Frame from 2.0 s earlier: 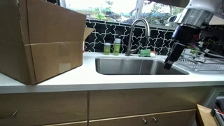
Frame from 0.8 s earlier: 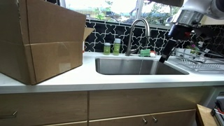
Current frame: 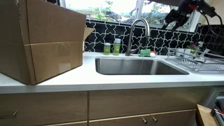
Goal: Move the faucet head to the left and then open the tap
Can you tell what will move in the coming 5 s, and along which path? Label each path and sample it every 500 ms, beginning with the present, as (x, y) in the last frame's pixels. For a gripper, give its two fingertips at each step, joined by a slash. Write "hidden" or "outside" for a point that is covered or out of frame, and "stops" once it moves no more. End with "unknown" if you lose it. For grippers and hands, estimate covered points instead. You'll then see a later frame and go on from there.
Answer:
gripper: (171, 32)/(163, 30) (172, 30)/(164, 28) (176, 29)/(167, 28) (173, 27)/(166, 26) (161, 25)/(154, 26) (153, 27)/(146, 27) (149, 28)/(144, 29) (147, 28)/(141, 28) (145, 28)/(139, 27) (145, 27)/(139, 26) (165, 18)/(160, 18)

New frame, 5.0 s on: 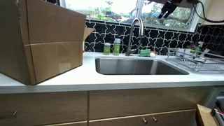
gripper: (165, 18)/(160, 18) (176, 16)/(170, 16) (174, 22)/(168, 22) (160, 33)/(155, 32) (150, 37)/(145, 37) (149, 37)/(144, 37) (144, 43)/(139, 43) (141, 45)/(136, 45) (139, 45)/(134, 45) (140, 45)/(135, 45) (151, 41)/(146, 41)

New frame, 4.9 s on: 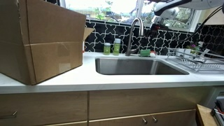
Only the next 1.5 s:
gripper: (150, 42)/(145, 41) (155, 39)/(151, 38) (155, 38)/(150, 37) (159, 28)/(154, 27)

